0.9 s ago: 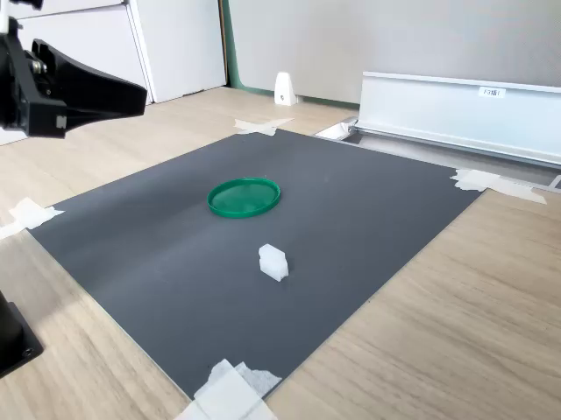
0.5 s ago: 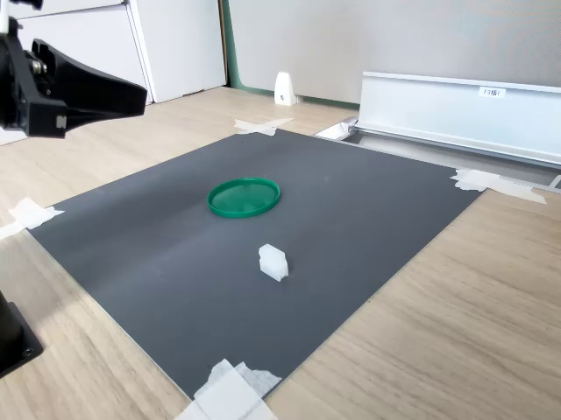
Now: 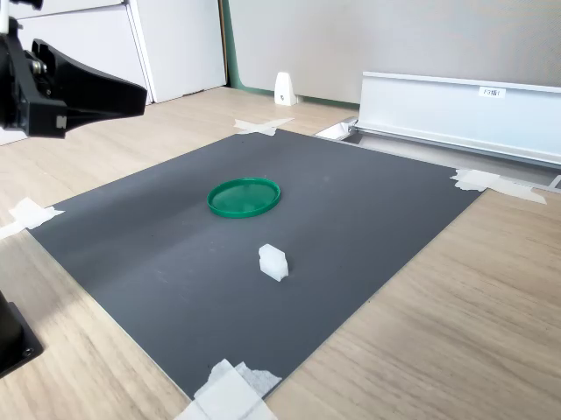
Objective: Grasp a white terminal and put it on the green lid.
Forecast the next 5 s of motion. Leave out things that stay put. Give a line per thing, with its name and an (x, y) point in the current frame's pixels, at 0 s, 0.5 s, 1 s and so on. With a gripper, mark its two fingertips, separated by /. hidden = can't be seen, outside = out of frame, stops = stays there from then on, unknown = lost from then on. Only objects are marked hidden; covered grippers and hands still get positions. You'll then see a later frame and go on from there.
gripper: (137, 100)/(137, 100) (139, 91)/(139, 91) (186, 36)/(186, 36) (221, 45)/(221, 45) (229, 90)/(244, 90) (212, 99)/(265, 102) (212, 51)/(270, 45) (243, 88)/(300, 93) (228, 174)/(281, 190) (233, 215)/(284, 238) (249, 228)/(297, 252)

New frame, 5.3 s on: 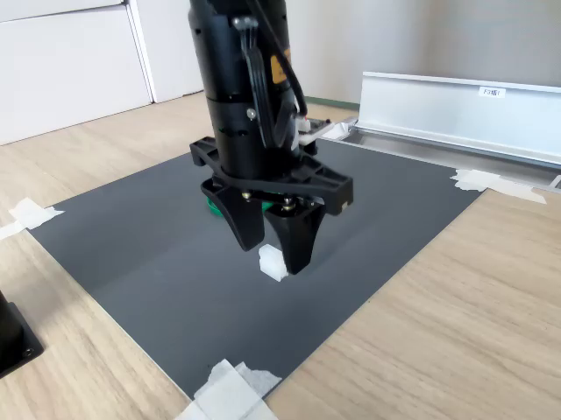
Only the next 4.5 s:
white terminal: (273, 262) (273, 262) (273, 262) (270, 255) (264, 169) (245, 167) (246, 185) (249, 188) stops
gripper: (252, 240)/(300, 266) (253, 244)/(300, 271) (254, 245)/(297, 270) (260, 248)/(286, 263) (253, 145)/(283, 148) (230, 175)/(258, 176) (230, 184)/(271, 184) (223, 147)/(278, 142) outside outside

